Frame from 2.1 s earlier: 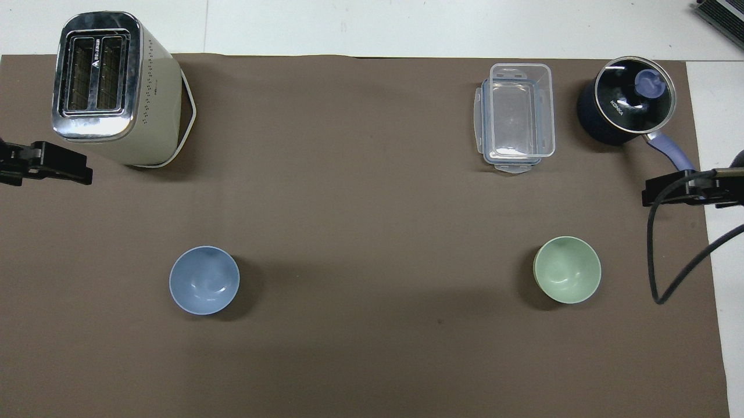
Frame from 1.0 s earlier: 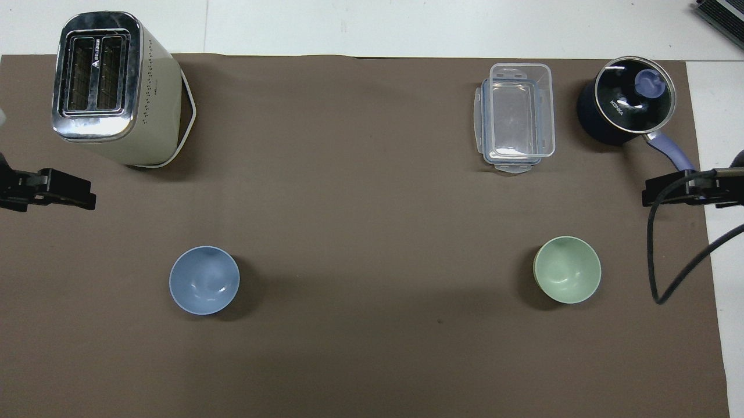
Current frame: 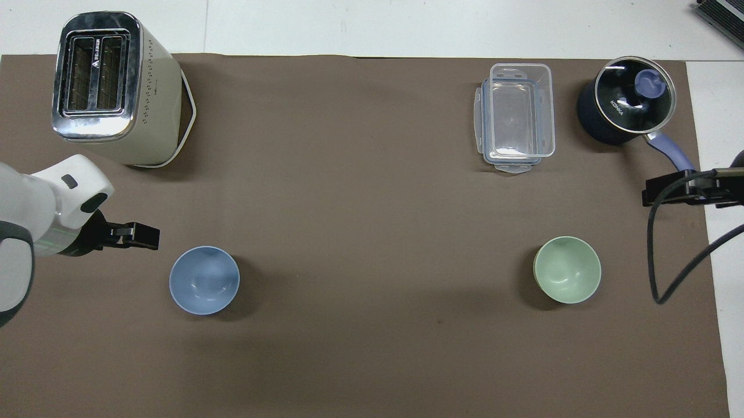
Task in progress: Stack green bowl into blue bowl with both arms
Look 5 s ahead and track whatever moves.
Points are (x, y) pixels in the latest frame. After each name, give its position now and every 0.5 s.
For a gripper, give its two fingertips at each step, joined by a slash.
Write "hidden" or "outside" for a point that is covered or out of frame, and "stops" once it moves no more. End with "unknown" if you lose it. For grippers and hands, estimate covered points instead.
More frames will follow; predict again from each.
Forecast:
blue bowl: (205, 280) (205, 280) (205, 280) (207, 276) (208, 264) (202, 245) (242, 251) (316, 268) (357, 278) (364, 282) (365, 284)
robot's left gripper: (152, 242)/(100, 243) (181, 253)/(133, 253) (194, 264)/(151, 265) (184, 271)/(178, 271) (180, 265)/(178, 265) (169, 241)/(166, 241) (201, 243)/(199, 242) (286, 262)/(283, 262) (324, 267)/(322, 267) (341, 277)/(327, 276) (340, 261)/(297, 260)

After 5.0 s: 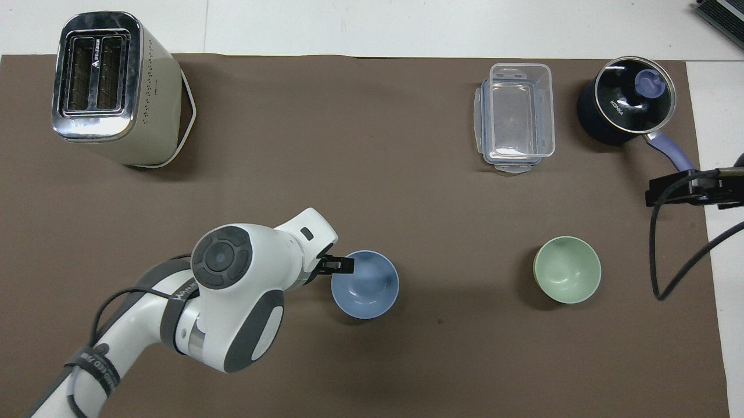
green bowl: (567, 269) (567, 269) (567, 269) (567, 269) (566, 268) (562, 260) (528, 263) (455, 273) (391, 281) (375, 283) (370, 284)
robot's left gripper: (343, 264)/(301, 262) (288, 219)/(240, 224) (187, 180)/(131, 185) (120, 180)/(63, 184) (101, 183)/(38, 186) (101, 180)/(37, 181) (94, 180)/(30, 182) stops
robot's right gripper: (717, 202)/(649, 199) (692, 211)/(632, 208) (639, 240)/(592, 240) (617, 259)/(575, 260) (596, 261)/(581, 262) (588, 261)/(586, 261) (561, 260)/(559, 260) (474, 271)/(471, 271) (412, 280)/(410, 280) (408, 281)/(405, 281) (400, 280)/(397, 280)

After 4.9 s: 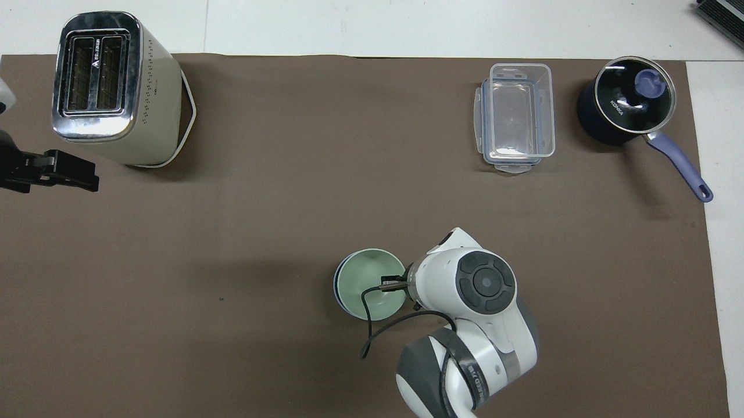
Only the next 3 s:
robot's right gripper: (403, 281)/(401, 281) (397, 280)/(395, 280) (402, 277)/(383, 279) (436, 260)/(395, 261) (558, 219)/(505, 214) (647, 201)/(583, 194) (681, 185)/(612, 179)

